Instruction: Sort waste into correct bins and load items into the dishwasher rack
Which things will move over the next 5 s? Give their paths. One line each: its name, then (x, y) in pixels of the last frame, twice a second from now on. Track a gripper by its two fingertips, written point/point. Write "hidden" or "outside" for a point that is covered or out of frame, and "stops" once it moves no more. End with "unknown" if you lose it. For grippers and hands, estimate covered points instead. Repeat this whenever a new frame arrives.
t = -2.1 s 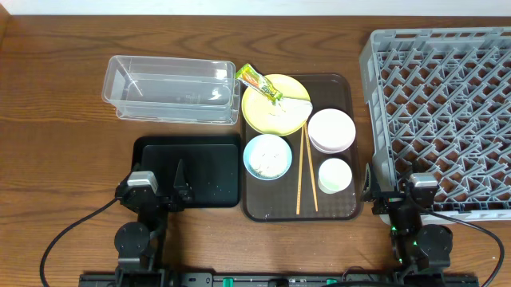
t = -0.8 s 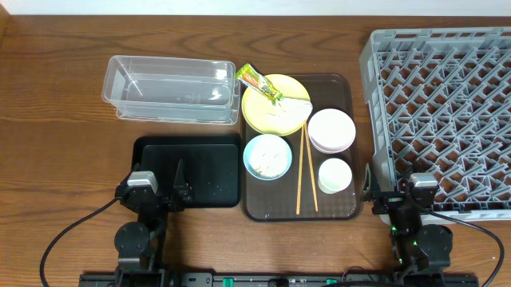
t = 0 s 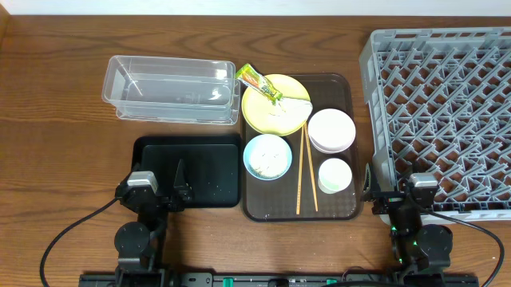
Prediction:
crumpled white napkin: (291, 109) (291, 109) (291, 109) (291, 109) (291, 109) (291, 109) (291, 109) (292, 109) (293, 109) (294, 108) (285, 99)
left gripper: (180, 160)/(136, 164) (180, 160)/(136, 164) (182, 165)/(136, 167) (184, 166)/(137, 166) (185, 147)/(140, 147) (218, 134)/(182, 124) (252, 120)/(224, 100) (277, 116)/(259, 88) (290, 127)/(283, 94) (289, 119)/(287, 100) (281, 106)/(280, 98)
right gripper: (368, 164)/(414, 163) (368, 164)/(414, 163) (366, 166)/(413, 163) (376, 157)/(422, 155) (376, 155)/(422, 155) (376, 155)/(422, 155) (376, 155)/(422, 155) (376, 156)/(422, 156) stops

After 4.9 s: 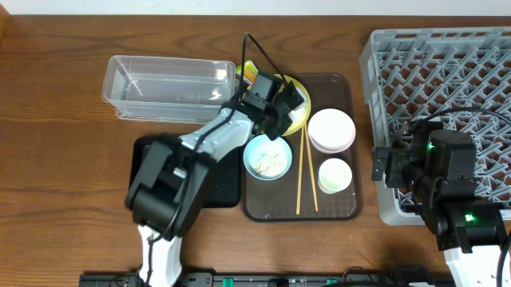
green snack wrapper: (257, 81) (263, 91) hidden hidden hidden hidden (264, 89) (262, 67) hidden hidden hidden
crumpled white napkin: (292, 106) (257, 72) (237, 79) (217, 87) (200, 93) stops
left gripper: (287, 112)/(287, 104) (254, 81)/(252, 73) (264, 86)/(251, 79) (273, 92)/(250, 85) (281, 97)/(250, 90) (279, 103)/(254, 95) (272, 103)/(260, 98) (267, 83)/(259, 80) (194, 85)/(185, 83) (213, 110)/(202, 105) (259, 140)/(245, 131)

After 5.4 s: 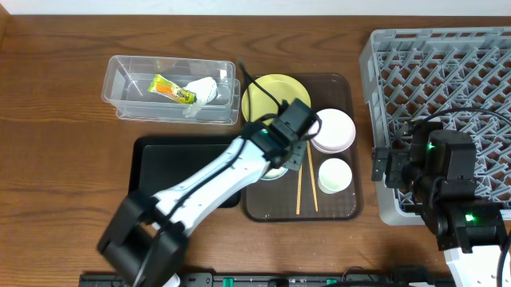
light blue bowl: (267, 157) (268, 157) (269, 157) hidden (208, 159) (208, 162) (206, 161) (203, 159) (200, 157) (218, 144) (260, 152)
rice food scraps: (268, 161) hidden hidden hidden (201, 165) (192, 176) (192, 178) (195, 178) stops
left gripper: (295, 163)/(279, 151) (296, 165)/(282, 155) (297, 167)/(284, 159) (283, 161)/(274, 156) (233, 153)/(229, 147) (215, 150)/(212, 144) (207, 147)/(205, 141) (200, 143)/(197, 138) (193, 140)/(190, 134) (223, 135)/(220, 129) (275, 158)/(269, 152)

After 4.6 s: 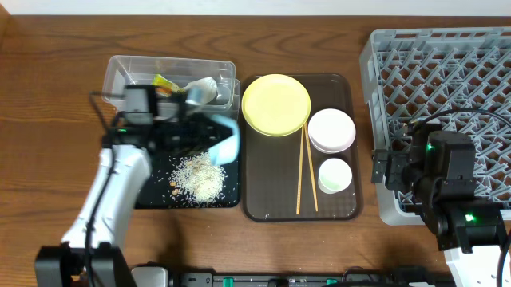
light blue bowl: (222, 140) (269, 155) (275, 159) stops
white cup: (335, 175) (335, 175) (335, 175) (332, 175) (329, 175) (326, 175) (293, 119) (302, 138) (305, 142) (306, 141) (308, 137)
left gripper: (231, 134)/(228, 128) (286, 163)/(279, 159) (293, 168)/(286, 163) (301, 172)/(294, 164) (309, 174)/(306, 166) (316, 177)/(318, 167) (281, 125)/(283, 118) (280, 146)/(284, 134) (283, 148)/(288, 136) (283, 148)/(289, 135) (284, 148)/(284, 133)
right gripper: (375, 163)/(422, 163) (375, 163)/(422, 163) (375, 163)/(422, 163) (376, 163)/(422, 163) (376, 163)/(422, 163) (377, 163)/(422, 163) (325, 167)/(351, 147) (311, 161)/(322, 131) (312, 161)/(319, 132) (312, 160)/(321, 132) (312, 155)/(325, 130)

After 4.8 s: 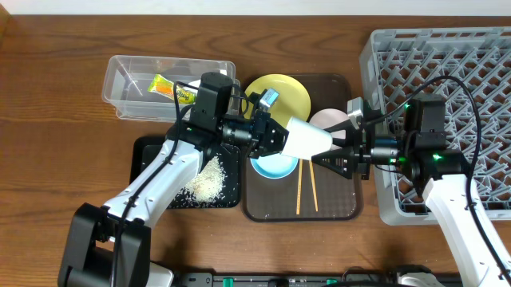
white cup: (307, 140) (309, 134) (384, 142) (443, 155) (444, 168) (441, 168) (437, 167) (432, 166) hidden hidden hidden
left gripper: (283, 148)/(289, 134) (284, 147)/(276, 131) (235, 145)/(214, 131) (196, 143)/(164, 132) stops
right gripper: (312, 159)/(322, 132) (313, 149)/(329, 128) (381, 157)/(393, 132) (437, 166)/(444, 140) (435, 168)/(447, 152) (430, 165)/(445, 152) (425, 163)/(439, 147) (420, 162)/(434, 142) (408, 178)/(422, 152) (398, 191)/(414, 163) (401, 188)/(415, 160)

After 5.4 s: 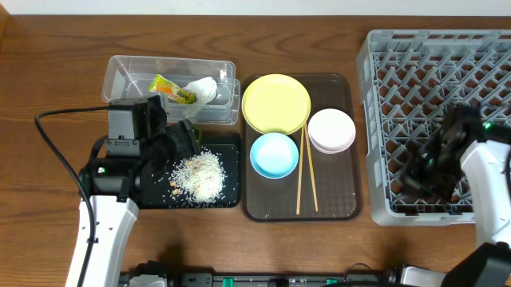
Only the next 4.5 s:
pale pink bowl: (331, 131) (331, 131) (331, 131) (330, 131) (353, 94) (392, 36) (395, 42) (398, 48) (415, 44) (430, 40)
left gripper: (196, 143)/(164, 132) (188, 152)/(151, 144) (179, 161)/(138, 157) stops
right gripper: (402, 185)/(415, 158) (373, 155)/(387, 139) (344, 125)/(358, 121) (342, 131)/(353, 130) (362, 98)/(372, 96) (393, 47)/(402, 44) (396, 51)/(405, 47) (398, 55)/(409, 51) (415, 52)/(427, 48) (431, 50)/(442, 44)

